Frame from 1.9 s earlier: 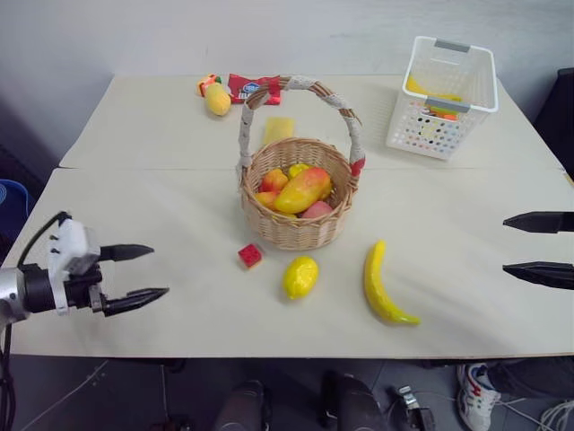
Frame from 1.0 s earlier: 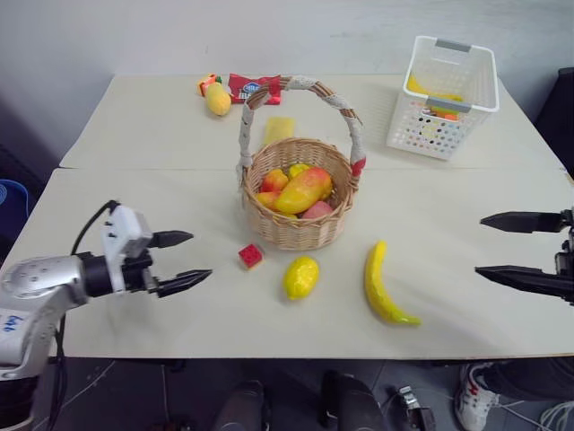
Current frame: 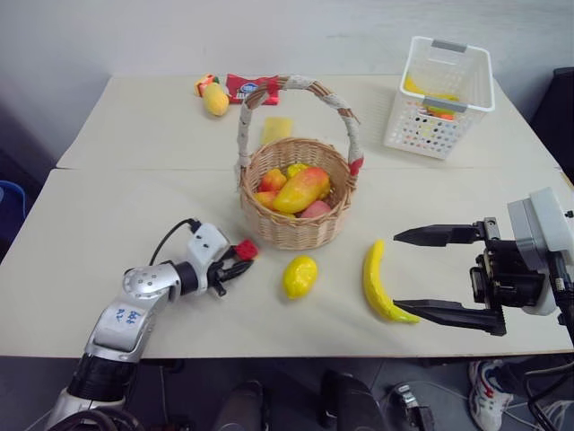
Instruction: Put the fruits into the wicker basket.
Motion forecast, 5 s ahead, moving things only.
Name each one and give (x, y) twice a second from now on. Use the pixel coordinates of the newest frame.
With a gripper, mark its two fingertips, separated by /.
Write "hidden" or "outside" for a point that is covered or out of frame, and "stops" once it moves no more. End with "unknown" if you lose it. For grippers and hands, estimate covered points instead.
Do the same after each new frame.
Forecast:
red toy block: (246, 251) (110, 257) (103, 260) hidden hidden (88, 267) hidden hidden hidden hidden (82, 272)
yellow lemon: (300, 277) (297, 277) (295, 277) (290, 279) (284, 289) (274, 312) (259, 315) (245, 317) (252, 293) (264, 258) (278, 197)
yellow banana: (377, 287) (374, 286) (372, 286) (369, 287) (366, 287) (365, 286) (365, 286) (364, 286) (364, 285) (364, 282) (363, 280)
wicker basket: (297, 180) (293, 180) (291, 179) (285, 179) (281, 180) (280, 180) (279, 180) (278, 180) (277, 180) stops
left gripper: (238, 249)/(254, 261) (108, 254)/(124, 263) (129, 247)/(143, 276) (185, 253)/(187, 297) (218, 252)/(213, 300) (218, 236)/(217, 282) (205, 247)/(206, 293) (193, 258)/(194, 304) (191, 254)/(193, 300) (196, 245)/(198, 292) (204, 224)/(209, 269)
right gripper: (393, 238)/(393, 303) (361, 223)/(363, 282) (338, 223)/(341, 281) (303, 246)/(316, 293) (282, 258)/(297, 287) (282, 245)/(283, 249) (268, 263)/(279, 287) (255, 282)/(275, 325) (256, 267)/(272, 310) (265, 236)/(269, 275) (278, 180)/(269, 215)

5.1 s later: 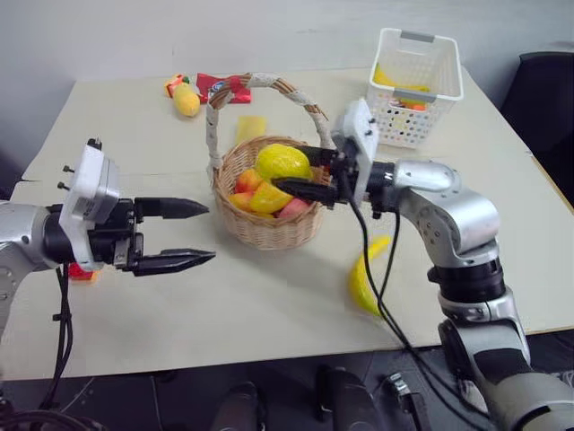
red toy block: (82, 272) (87, 266) (96, 260) hidden hidden hidden (91, 263) (81, 270) (88, 264) (81, 268) (81, 268)
yellow lemon: (283, 164) (296, 197) (297, 204) (296, 204) (295, 204) (293, 205) (290, 204) (283, 205) (288, 205) (283, 206) (282, 193)
yellow banana: (361, 279) (367, 279) (371, 279) (370, 278) (368, 278) (366, 277) (293, 191) (268, 175) (276, 180) (271, 180) (274, 166)
wicker basket: (271, 179) (282, 173) (288, 177) (287, 178) (286, 177) (285, 177) (281, 175) (274, 176) (280, 175) (274, 176) (277, 164)
left gripper: (210, 210)/(216, 254) (224, 203)/(230, 245) (243, 216)/(242, 260) (246, 221)/(245, 265) (246, 225)/(246, 270) (246, 228)/(248, 275) (215, 197)/(225, 238) (210, 193)/(223, 234) (225, 187)/(237, 231) (232, 176)/(242, 219) (231, 173)/(241, 216)
right gripper: (283, 149)/(271, 181) (311, 159)/(291, 197) (465, 236)/(453, 284) (435, 247)/(427, 285) (391, 257)/(391, 282) (347, 267)/(354, 280) (281, 170)/(274, 190) (267, 137)/(260, 174) (330, 121)/(313, 157) (337, 132)/(314, 150) (324, 131)/(317, 136)

